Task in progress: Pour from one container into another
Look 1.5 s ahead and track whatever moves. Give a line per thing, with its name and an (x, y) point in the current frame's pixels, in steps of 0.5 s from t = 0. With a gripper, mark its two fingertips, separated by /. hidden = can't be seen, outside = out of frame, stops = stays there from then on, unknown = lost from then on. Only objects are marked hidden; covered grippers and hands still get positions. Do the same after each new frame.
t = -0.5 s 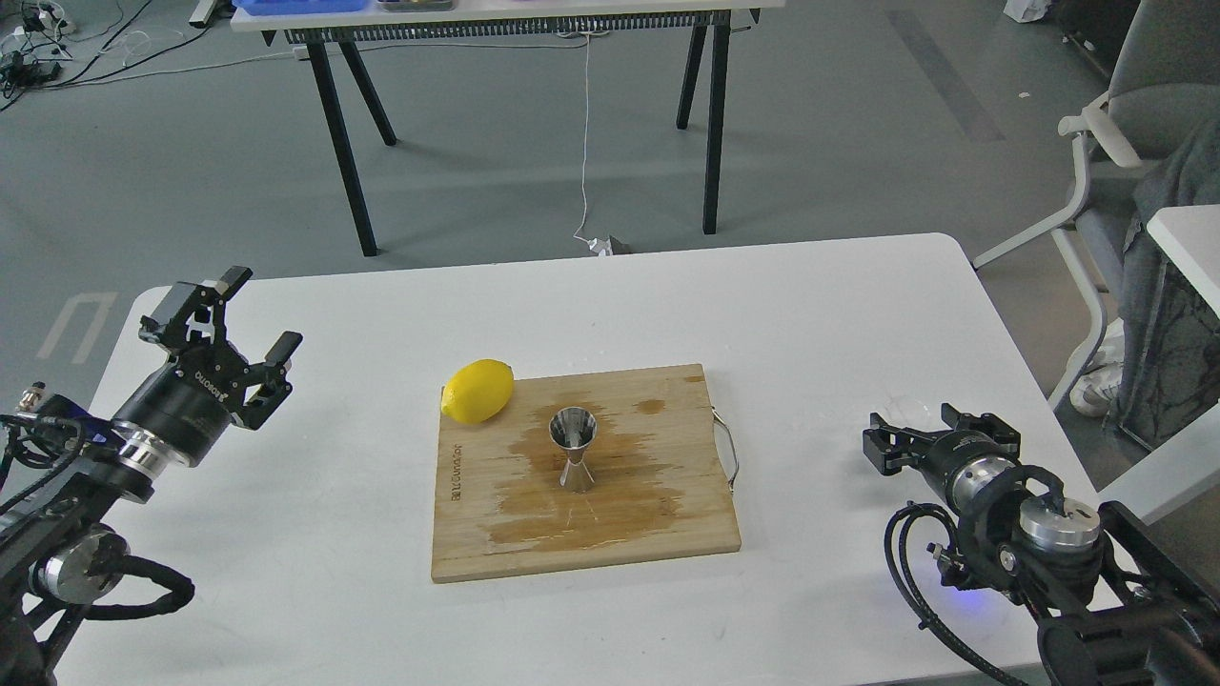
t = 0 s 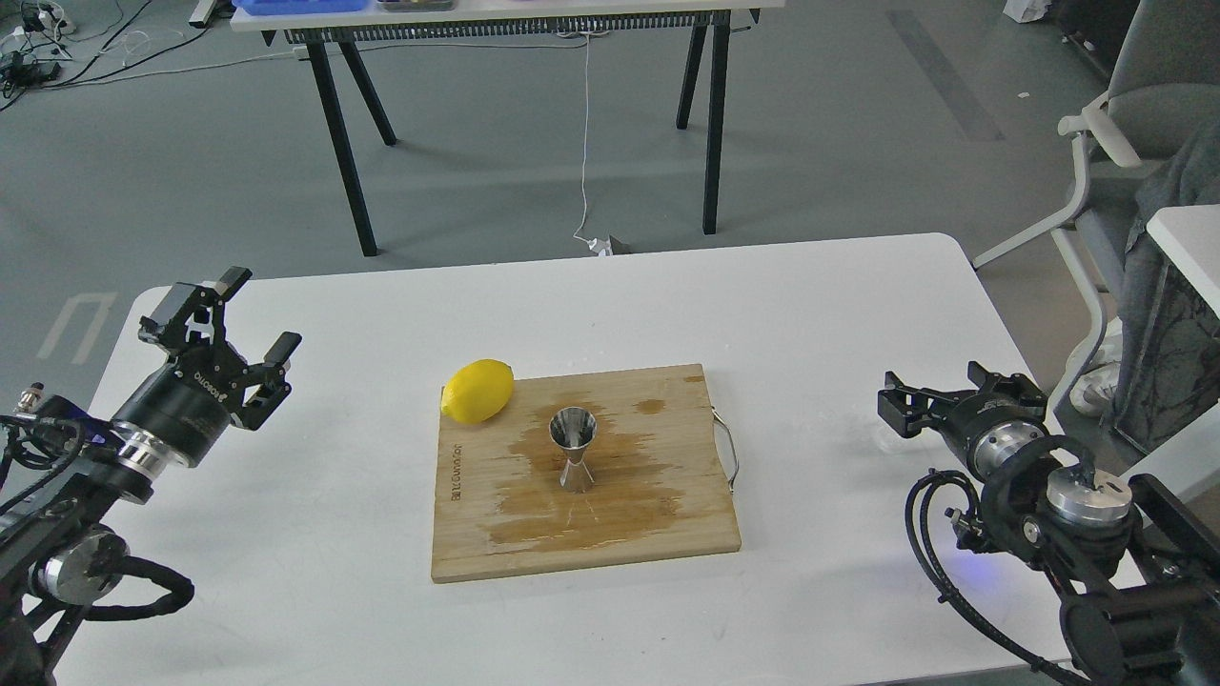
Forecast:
robot's left gripper: (255, 274)/(296, 334) (254, 273)/(296, 333) (252, 265)/(294, 326) (249, 224)/(295, 287)
robot's right gripper: (963, 354)/(888, 362) (971, 202)/(891, 245) (977, 172)/(896, 231) (992, 153)/(908, 212)

